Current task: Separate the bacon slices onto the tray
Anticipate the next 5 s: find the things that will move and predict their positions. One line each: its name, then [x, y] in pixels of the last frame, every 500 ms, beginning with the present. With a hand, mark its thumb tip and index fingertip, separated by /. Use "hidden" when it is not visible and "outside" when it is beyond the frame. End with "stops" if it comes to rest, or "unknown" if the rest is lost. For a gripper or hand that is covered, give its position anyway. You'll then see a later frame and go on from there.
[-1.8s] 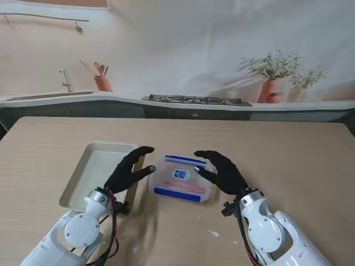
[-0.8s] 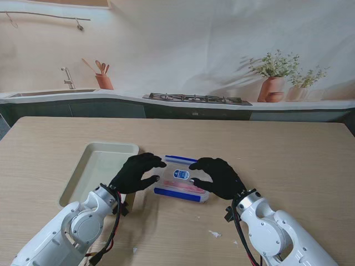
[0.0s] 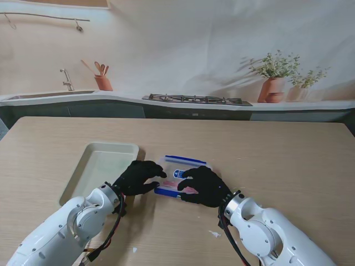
right robot hand: [178, 196]/[178, 188] [177, 199]/[176, 191] [173, 199]/[175, 192] [171, 199]/[174, 192] [169, 203]/[172, 188] [169, 205]/[171, 185] [177, 187]/[175, 176] [185, 173]/[182, 167] [190, 165]/[187, 161] [190, 164]/[187, 160] [190, 162]/[186, 158]

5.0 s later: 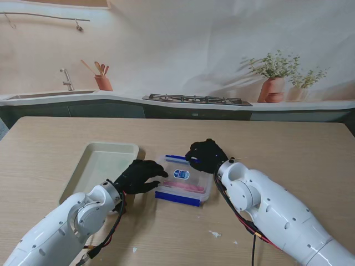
left robot hand: [160, 182]/[168, 176] [160, 182]/[168, 176] [161, 181]/[166, 172] [159, 175]/[157, 165] [151, 171]/[146, 164] [151, 173]/[145, 168] [156, 177]/[149, 172] stops
right robot hand: [190, 162]/[186, 158] [191, 162]/[189, 156] [192, 160]/[191, 153] [196, 161]/[197, 154] [202, 170]/[208, 164] [205, 177]/[215, 173] [206, 179]/[216, 176] [203, 180]/[213, 178] [201, 178]/[213, 176] [200, 176]/[212, 174] [199, 175]/[211, 173]

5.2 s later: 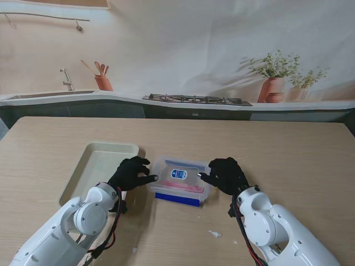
clear plastic lid with blue label: [179, 175] [180, 175] [185, 174] [190, 175] [192, 176] [194, 177] stops
left robot hand: [157, 178]/[149, 173] [158, 179]/[149, 174] [162, 177]/[154, 172] [168, 178]/[159, 173] [170, 180]/[161, 174] [172, 181]/[163, 175] stops
right robot hand: [199, 175]/[210, 173] [200, 175]/[211, 173] [205, 173]/[216, 171] [209, 174]/[221, 172] [213, 174]/[224, 171] [216, 174]/[227, 170] [219, 175]/[229, 170] [218, 175]/[229, 173] [218, 175]/[228, 176] [217, 175]/[227, 178] [217, 175]/[227, 179]

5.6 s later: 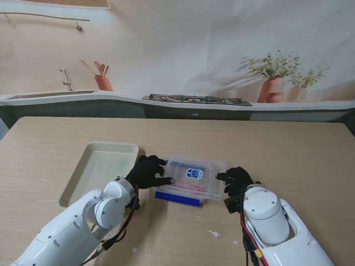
clear plastic lid with blue label: [194, 176] [193, 174] [192, 173] [193, 172] [196, 170] [200, 168] [208, 166] [228, 160] [258, 161] [263, 170] [269, 176]
left robot hand: [174, 181]/[163, 174] [173, 180]/[162, 174] [172, 179]/[161, 173] [171, 177]/[161, 169] [170, 173]/[162, 161] [168, 170]/[161, 155] [166, 169]/[159, 154] [167, 170]/[160, 155] stops
right robot hand: [217, 176]/[226, 180] [216, 176]/[225, 178] [215, 174]/[224, 176] [216, 171]/[225, 174] [219, 169]/[227, 172] [224, 168]/[231, 172] [232, 167]/[239, 171] [251, 163]/[257, 167] [272, 165]/[278, 170] [279, 180]/[287, 182] [284, 189]/[297, 188]

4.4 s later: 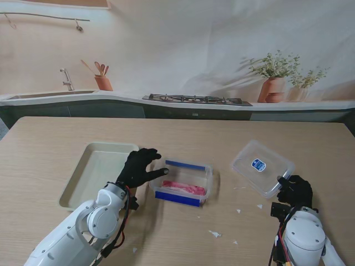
clear plastic lid with blue label: [262, 168] [267, 175] [274, 180] [265, 181] stops
left robot hand: [168, 171]/[161, 157] [168, 171]/[160, 157] [167, 170]/[160, 156] [167, 170]/[160, 156] [166, 171]/[160, 155] [164, 174]/[161, 154] [162, 175]/[159, 154] [160, 175]/[158, 155] [160, 175]/[158, 155] [161, 174]/[158, 156] [164, 172]/[164, 160]
right robot hand: [278, 178]/[286, 181] [283, 188]/[295, 187] [287, 192]/[308, 190] [284, 194]/[306, 182] [271, 180]/[287, 162] [248, 165]/[254, 145] [229, 175]/[233, 152] [210, 185]/[212, 159] [205, 189]/[207, 163] stops

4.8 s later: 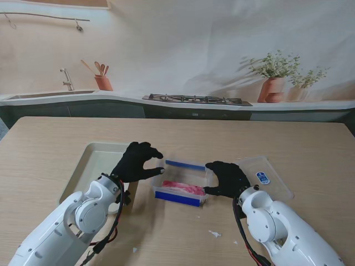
left robot hand: [164, 170]/[163, 157] [167, 175]/[167, 166] [180, 175]/[179, 168] [189, 177]/[188, 172] [194, 180]/[192, 177] [197, 183]/[193, 182] [198, 186]/[194, 185] [197, 186]/[193, 187] [197, 185]/[192, 182] [197, 185]/[192, 182] [193, 188]/[189, 186]

